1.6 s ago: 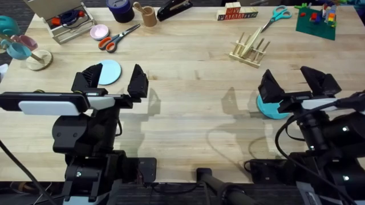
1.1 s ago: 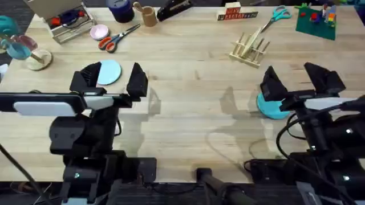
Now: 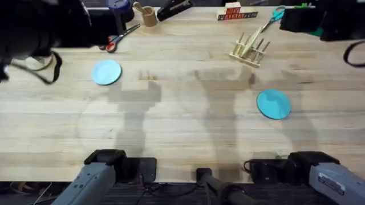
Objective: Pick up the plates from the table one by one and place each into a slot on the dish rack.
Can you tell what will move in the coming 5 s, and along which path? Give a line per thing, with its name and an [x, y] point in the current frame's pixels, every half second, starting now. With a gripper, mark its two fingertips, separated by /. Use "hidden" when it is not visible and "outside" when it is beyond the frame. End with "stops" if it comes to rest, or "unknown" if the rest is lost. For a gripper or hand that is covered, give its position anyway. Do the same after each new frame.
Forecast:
robot's left gripper: [67, 20]/[111, 19] [87, 23]/[120, 23] [88, 28]/[88, 28] [79, 43]/[79, 43] [80, 55]/[80, 55] [90, 66]/[90, 66] [95, 71]/[95, 71] stops
robot's right gripper: [287, 19]/[325, 18] [279, 21]/[314, 19] [271, 21]/[304, 20] [243, 27]/[270, 24] [223, 28]/[248, 23] [222, 25]/[247, 21] [222, 25]/[247, 21] [222, 25]/[247, 21] [210, 28]/[234, 25] [172, 39]/[194, 42] [148, 53]/[168, 58]

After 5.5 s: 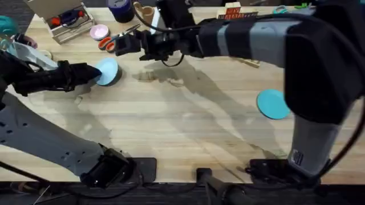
light blue plate: [106, 72] [106, 72] [106, 72] [105, 72] [104, 71] [107, 68] [114, 57] [133, 32] [170, 14] [219, 1] [272, 6]
robot's left gripper: [98, 71]/[98, 71] [98, 71]/[98, 71] [98, 71]/[98, 71] [98, 71]/[98, 71] [97, 71]/[97, 71] [97, 71]/[97, 71] [97, 71]/[97, 71] [101, 44]/[101, 44] [118, 35]/[118, 35] [140, 37]/[140, 37] [139, 37]/[147, 38]
robot's right gripper: [119, 52]/[141, 57] [105, 62]/[127, 65] [99, 65]/[122, 67] [98, 63]/[120, 65] [108, 66]/[110, 66] [110, 65]/[110, 65] [121, 52]/[121, 52] [137, 22]/[137, 22] [167, 5]/[167, 5] outside outside

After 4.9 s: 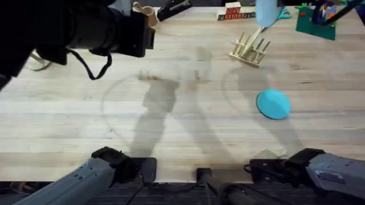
light blue plate: [268, 6] [290, 4] [289, 15] [288, 25] [266, 34] [261, 38] [263, 37] [260, 41] [257, 44] stops
robot's left gripper: [143, 38]/[144, 38] [122, 34]/[160, 39] [122, 34]/[160, 39] [122, 34]/[160, 39] [122, 34]/[160, 39] [122, 34]/[160, 40] [122, 34]/[160, 40] [125, 37]/[162, 43] stops
robot's right gripper: outside outside [311, 6]/[311, 6] [306, 13]/[306, 13] [281, 24]/[281, 24] [273, 27]/[273, 27] [277, 26]/[277, 26] [270, 33]/[270, 33] [268, 36]/[268, 36] [266, 35]/[270, 37] [270, 34]/[275, 36]

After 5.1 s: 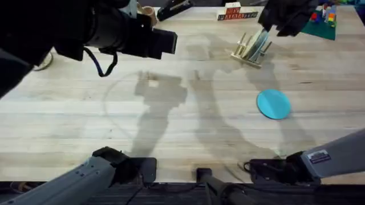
robot's left gripper: [125, 37]/[162, 43] [125, 37]/[162, 43] [136, 39]/[172, 45] [160, 36]/[194, 41] [183, 46]/[212, 50] [185, 39]/[215, 43] [191, 40]/[220, 44] [195, 41]/[224, 45] [235, 61]/[235, 61] [256, 69]/[256, 69] [269, 81]/[269, 81]
robot's right gripper: [272, 29]/[281, 32] [285, 8]/[323, 22] [311, 29]/[361, 41] [364, 54]/outside outside [343, 92]/outside [346, 99]/outside [348, 90]/outside [348, 90]/outside [348, 90]/outside [353, 89]/outside

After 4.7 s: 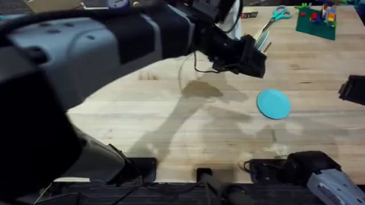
robot's left gripper: [261, 73]/[261, 73] [271, 85]/[271, 85] [271, 97]/[271, 97] [271, 99]/[271, 99] [269, 103]/[269, 103] stops
robot's right gripper: [350, 90]/outside [353, 89]/outside [353, 89]/outside [353, 90]/outside [353, 90]/outside [353, 90]/outside [351, 91]/outside [337, 79]/outside [331, 67]/outside [319, 71]/[351, 84] [307, 76]/[331, 90]

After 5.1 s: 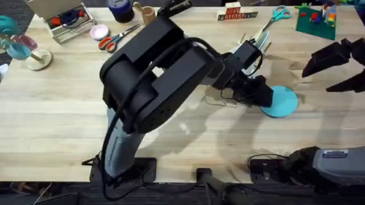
teal plate: [278, 101] [278, 101] [278, 101] [278, 101] [278, 101] [278, 101] [279, 101] [279, 100] [281, 96] [287, 76] [294, 56]
robot's left gripper: [269, 104]/[269, 104] [269, 104]/[269, 104] [269, 104]/[269, 104] [269, 104]/[269, 104] [269, 103]/[269, 103] [269, 103]/[269, 103] [269, 104]/[269, 104] [269, 103]/[269, 103] [268, 102]/[268, 102] [256, 92]/[256, 92] [237, 62]/[237, 62]
robot's right gripper: [306, 75]/[329, 89] [300, 80]/[320, 90] [294, 89]/[312, 96] [286, 89]/[302, 97] [277, 84]/[286, 95] [277, 86]/[284, 96] [280, 91]/[283, 94] [282, 93]/[282, 93] [284, 90]/[284, 90] [301, 64]/[301, 64] [302, 43]/[302, 43]

